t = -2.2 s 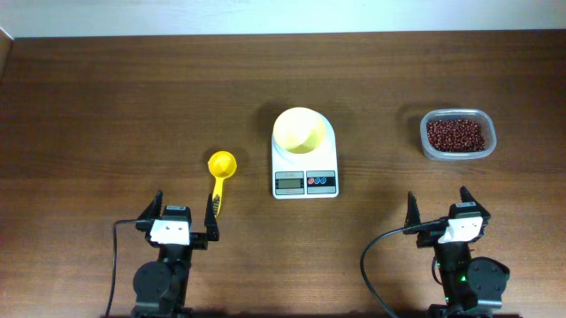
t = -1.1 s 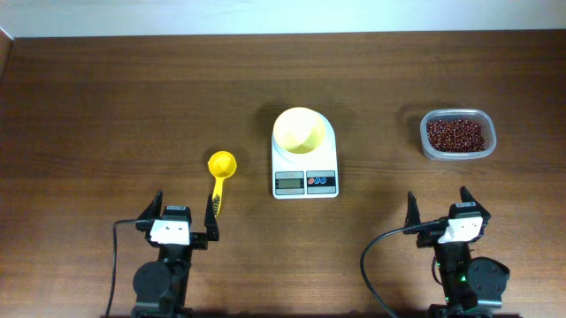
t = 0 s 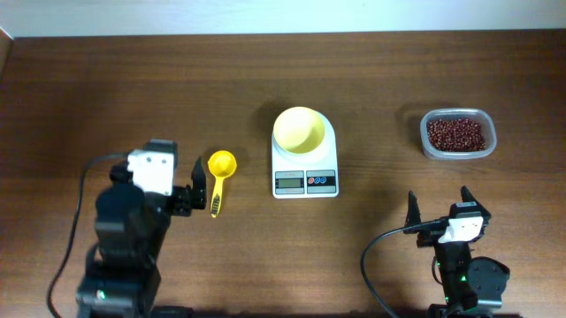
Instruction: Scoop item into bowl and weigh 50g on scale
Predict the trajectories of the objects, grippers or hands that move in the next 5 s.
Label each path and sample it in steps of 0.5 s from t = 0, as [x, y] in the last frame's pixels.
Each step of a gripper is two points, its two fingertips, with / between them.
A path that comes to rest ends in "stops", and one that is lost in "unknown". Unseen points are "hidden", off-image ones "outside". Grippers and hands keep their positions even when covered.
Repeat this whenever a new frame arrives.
yellow measuring scoop: [221, 175] [221, 175] [221, 175] [221, 175] [221, 175] [221, 173] [220, 162] [225, 140] [237, 131] [244, 129] [253, 127]
robot's left gripper: [145, 156]/[199, 161] [163, 114]/[210, 121] [182, 137]/[222, 143] [184, 154]/[224, 160] [189, 166]/[227, 172] [211, 165]/[212, 165] [213, 165]/[213, 165] [205, 127]/[205, 127] [216, 138]/[216, 138] [230, 138]/[230, 138] [233, 139]/[233, 139]
robot's right gripper: [412, 192]/[461, 188] [412, 192]/[461, 188] [412, 192]/[461, 188] [412, 192]/[461, 188] [412, 192]/[461, 188] [412, 192]/[461, 188] [412, 192]/[461, 188] [412, 192]/[461, 188] [412, 192]/[461, 188] [419, 182]/[466, 182] [360, 146]/[368, 144]

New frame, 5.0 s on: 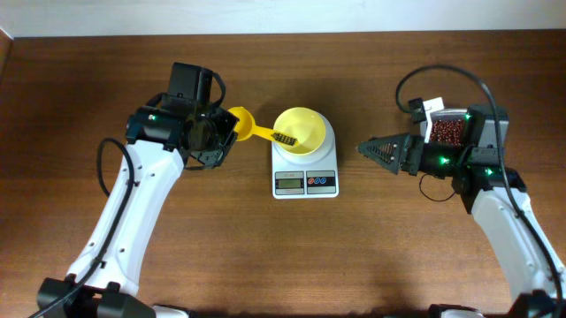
yellow measuring scoop: [253, 127] [275, 134] [298, 141] [307, 142] [309, 141] [311, 140] [317, 134] [357, 129] [405, 124] [433, 122] [433, 124]
robot's left gripper: [233, 139]/[233, 139] [258, 147]/[258, 147] [284, 160]/[284, 159] [290, 159]/[290, 159] [296, 159]/[296, 159] [297, 171]/[300, 147] [275, 167]/[300, 125] [244, 158]/[289, 138] [266, 157]/[266, 157] [299, 187]/[299, 187] [314, 189]/[314, 189]
robot's right gripper: [360, 146]/[368, 144] [346, 142]/[354, 152] [318, 146]/[329, 147] [321, 140]/[327, 139] [322, 138]/[325, 137] [322, 138]/[322, 138] [327, 130]/[327, 130] [383, 110]/[383, 110] [421, 113]/[421, 113] [427, 115]/[427, 115] [427, 117]/[427, 117]

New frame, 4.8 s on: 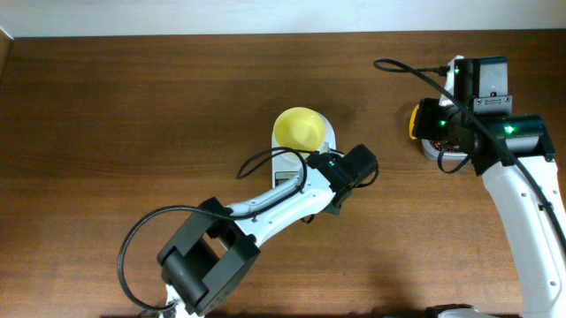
robot's left gripper: [312, 195]/[312, 195] [307, 179]/[307, 179] [308, 175]/[308, 175] [314, 179]/[314, 179] stops

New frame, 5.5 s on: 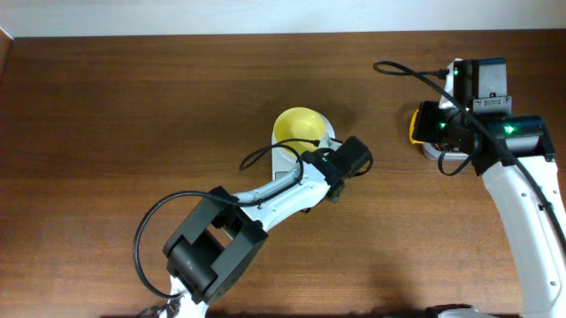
robot's left gripper: [312, 181]/[312, 181] [311, 180]/[311, 180] [309, 178]/[309, 178] [309, 178]/[309, 178] [312, 189]/[312, 189] [299, 186]/[299, 186] [307, 180]/[307, 180] [314, 187]/[314, 187] [313, 179]/[313, 179] stops

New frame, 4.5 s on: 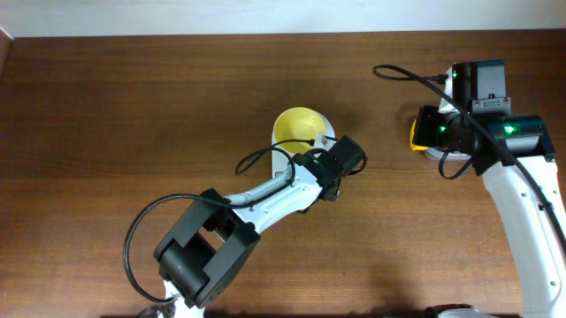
robot's left gripper: [313, 179]/[313, 179] [310, 180]/[310, 180] [312, 183]/[312, 183] [314, 184]/[314, 184] [314, 184]/[314, 184] [314, 184]/[314, 184] [314, 184]/[314, 184] [308, 189]/[308, 189] [305, 188]/[305, 188] [308, 186]/[308, 186] [320, 188]/[320, 188]

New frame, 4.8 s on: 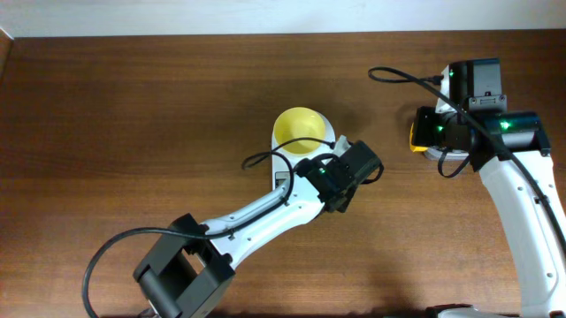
yellow measuring scoop: [432, 134] [432, 138] [432, 139] [432, 139] [432, 139] [432, 139] [432, 140] [432, 144] [432, 152] [432, 150] [431, 145]
robot's left gripper: [328, 184]/[328, 184] [319, 180]/[319, 180] [312, 177]/[312, 177] [312, 178]/[312, 178] [312, 179]/[312, 179] [308, 182]/[308, 182] [303, 185]/[303, 185] [291, 181]/[314, 189] [274, 185]/[314, 202] [282, 164]/[325, 182] [264, 189]/[301, 219]
robot's right gripper: [425, 127]/[426, 127] [426, 131]/[426, 131] [426, 131]/[426, 131] [426, 131]/[426, 131] [426, 132]/[426, 132] [426, 132]/[426, 132] [426, 132]/[426, 132] [426, 132]/[426, 132] [427, 145]/[427, 145] [426, 138]/[426, 138] [425, 140]/[425, 139]

